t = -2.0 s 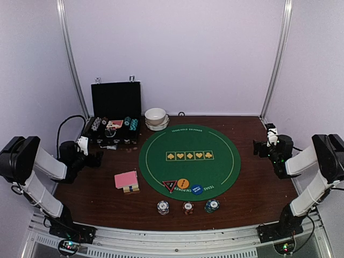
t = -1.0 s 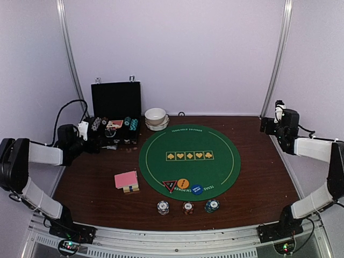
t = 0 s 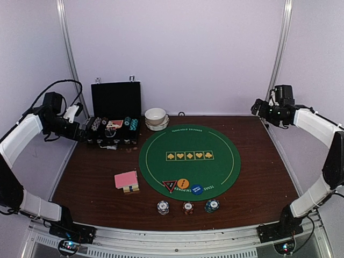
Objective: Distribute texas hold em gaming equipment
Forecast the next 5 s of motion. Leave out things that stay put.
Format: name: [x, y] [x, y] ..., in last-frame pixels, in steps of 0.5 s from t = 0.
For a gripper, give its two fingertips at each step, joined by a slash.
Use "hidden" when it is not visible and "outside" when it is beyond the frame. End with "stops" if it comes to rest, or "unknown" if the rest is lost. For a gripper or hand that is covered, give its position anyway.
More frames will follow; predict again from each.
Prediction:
red and black triangular all-in marker: [170, 185] [170, 185] [170, 185] [170, 185] hidden hidden hidden hidden hidden [152, 159] [152, 159]
robot's left gripper: [74, 132]/[90, 136] [74, 135]/[90, 140] [77, 139]/[91, 144] [77, 139]/[91, 144] [77, 138]/[91, 143] [76, 137]/[91, 142] [76, 135]/[91, 141] [76, 135]/[91, 140] [77, 136]/[91, 141] [78, 138]/[92, 143] [78, 138]/[91, 144]
robot's right gripper: [251, 109]/[266, 117] [205, 127]/[224, 125] [173, 168]/[190, 158] [169, 194]/[180, 185] [168, 196]/[176, 190] [167, 194]/[173, 189] [165, 186]/[172, 180] [158, 175]/[164, 171] [153, 164]/[159, 160] [160, 167]/[176, 157] [181, 185]/[197, 175]

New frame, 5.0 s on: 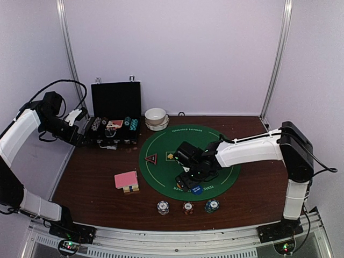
orange big blind button: [183, 183] hidden hidden hidden [193, 150] [195, 146] [195, 146] hidden hidden hidden hidden
robot's right gripper: [181, 186]/[197, 176] [178, 189]/[191, 180] [178, 188]/[187, 181] [181, 177]/[189, 172] [187, 151]/[194, 149] [190, 138]/[196, 136] [188, 141]/[201, 137] [191, 151]/[201, 148] [191, 146]/[197, 145] [192, 137]/[197, 136] [188, 143]/[199, 140]

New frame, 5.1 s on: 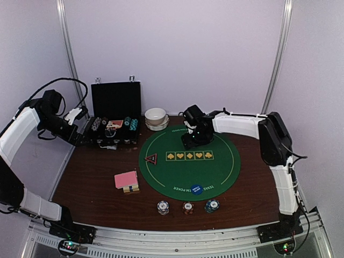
blue small blind button: [197, 189] [197, 189] [201, 191] [208, 192] [211, 192] hidden hidden hidden hidden hidden hidden
robot's right gripper: [185, 147]/[198, 143] [183, 184]/[192, 177] [189, 189]/[195, 184] [201, 189]/[206, 185] [204, 183]/[215, 174] [205, 204]/[222, 190] [203, 209]/[217, 198] [204, 209]/[216, 199] [205, 207]/[216, 199] stops

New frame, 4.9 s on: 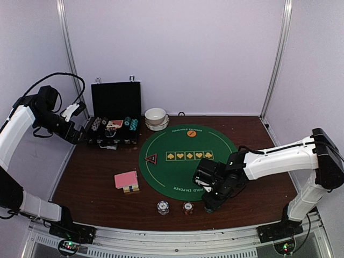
small stack of green-blue poker chips: hidden hidden [207, 146] [205, 139] [204, 138] [203, 139] hidden [203, 139] stops
robot's right gripper: [208, 206]/[214, 201] [205, 198]/[212, 192] [203, 151]/[211, 149] [201, 136]/[208, 136] [201, 138]/[207, 138] [197, 134]/[209, 133] [191, 142]/[209, 137] [206, 197]/[223, 186] [205, 209]/[219, 200] [205, 210]/[216, 203] [206, 209]/[215, 203]

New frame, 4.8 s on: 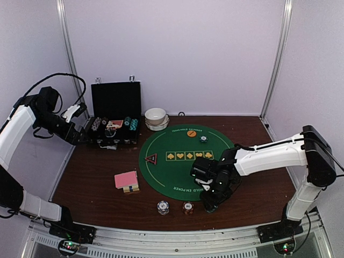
small stack of green-blue poker chips: [212, 206] [212, 206] hidden hidden [166, 172] [164, 170] stops
robot's right gripper: [206, 209]/[215, 203] [206, 209]/[215, 203] [207, 209]/[214, 204] [200, 198]/[208, 193] [169, 181]/[176, 177] [160, 169]/[167, 166] [157, 170]/[169, 165] [182, 173]/[198, 166] [208, 204]/[227, 195] [203, 212]/[219, 203] [203, 211]/[215, 205]

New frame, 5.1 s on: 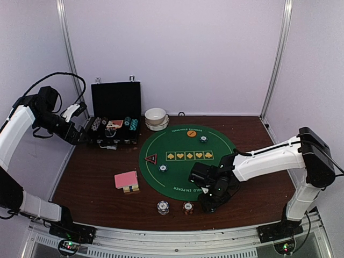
small stack of green-blue poker chips: [211, 207] hidden [221, 179] stops
robot's right gripper: [204, 210]/[213, 205] [207, 208]/[214, 204] [215, 178]/[223, 176] [216, 182]/[224, 179] [209, 174]/[223, 169] [169, 190]/[184, 177] [184, 209]/[196, 195] [183, 212]/[194, 199] [183, 213]/[192, 203] [185, 212]/[190, 206] [185, 208]/[190, 201]

